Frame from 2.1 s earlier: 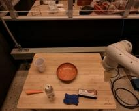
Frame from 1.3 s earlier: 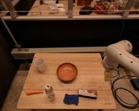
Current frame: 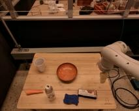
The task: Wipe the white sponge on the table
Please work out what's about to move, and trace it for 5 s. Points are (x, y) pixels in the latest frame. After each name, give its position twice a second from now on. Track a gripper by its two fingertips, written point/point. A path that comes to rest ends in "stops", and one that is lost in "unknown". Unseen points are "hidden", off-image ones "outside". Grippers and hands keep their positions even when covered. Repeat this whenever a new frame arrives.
robot's right gripper: (103, 81)/(98, 66) (98, 83)/(94, 67) (94, 86)/(89, 69) (91, 88)/(86, 72) (88, 92)/(84, 75) (85, 96)/(81, 79) (82, 99)/(79, 82) (81, 102)/(79, 85) (81, 103)/(78, 86) (80, 103)/(77, 88) (77, 99)/(76, 92)

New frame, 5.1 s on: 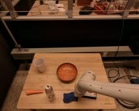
blue sponge: (71, 97) (71, 97) (71, 97) (71, 97) (71, 97) (73, 107) (73, 107) (73, 107) (72, 107) (72, 106) (73, 105)
robot's right gripper: (76, 96)/(76, 92) (74, 91)/(74, 90) (76, 91)/(75, 89) (75, 94)/(74, 87) (74, 101)/(70, 86) (74, 103)/(69, 87) (75, 103)/(71, 87) (75, 105)/(71, 88) (76, 110)/(72, 96) (74, 106)/(73, 101) (74, 102)/(74, 101)

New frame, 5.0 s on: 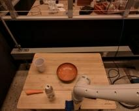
blue sponge: (73, 105) (72, 99) (69, 95) (69, 93) (74, 91) (79, 90) (81, 96) (74, 100) (68, 99) (67, 92) (70, 87)
whiteboard eraser: (87, 94) (87, 94) (87, 94) (88, 94) (91, 94) (95, 95) (99, 96) stops
robot's right gripper: (74, 102)/(74, 101) (73, 95)/(73, 94) (70, 92)/(70, 91) (69, 89)/(69, 88) (72, 86)/(72, 85) (82, 87)/(81, 86) (84, 93)/(84, 92) (76, 97)/(76, 96) (69, 96)/(69, 95) (67, 88)/(67, 87) (71, 84)/(71, 83)

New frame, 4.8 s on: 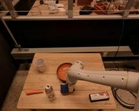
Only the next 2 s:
blue sponge: (67, 88) (75, 86) (74, 92) (74, 97) (74, 101)
robot's right gripper: (68, 85)/(68, 84) (76, 83)/(76, 82) (80, 87)/(80, 86) (82, 95)/(82, 94) (73, 98)/(73, 97)

